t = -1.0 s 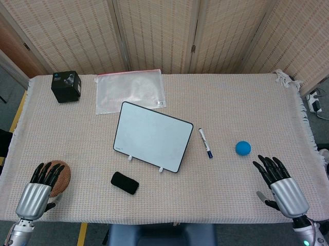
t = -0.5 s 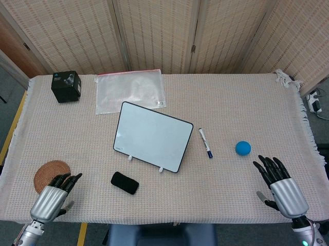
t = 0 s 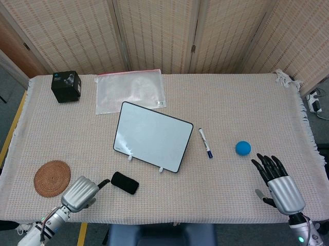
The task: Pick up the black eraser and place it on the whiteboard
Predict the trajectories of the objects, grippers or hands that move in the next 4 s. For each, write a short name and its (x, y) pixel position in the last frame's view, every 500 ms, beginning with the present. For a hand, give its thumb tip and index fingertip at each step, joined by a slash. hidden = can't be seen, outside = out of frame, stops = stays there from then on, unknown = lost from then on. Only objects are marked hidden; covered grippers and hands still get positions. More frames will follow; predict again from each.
black eraser: (125, 183) (125, 183) (125, 183) (125, 183) (130, 178) (145, 158) (157, 150) stops
left robot hand: (95, 199)/(109, 180) (110, 194)/(125, 175) (114, 192)/(129, 173) (119, 189)/(129, 173) (123, 184)/(133, 167) (139, 165)/(146, 150) (152, 157)/(159, 142) (154, 155)/(161, 139) (155, 156)/(165, 135)
right robot hand: (256, 190)/(252, 160) (257, 190)/(253, 159) (257, 189)/(253, 159) (257, 189)/(253, 159) (257, 190)/(253, 160) (259, 192)/(256, 161) (261, 191)/(259, 159) (263, 189)/(261, 157) (263, 189)/(261, 157)

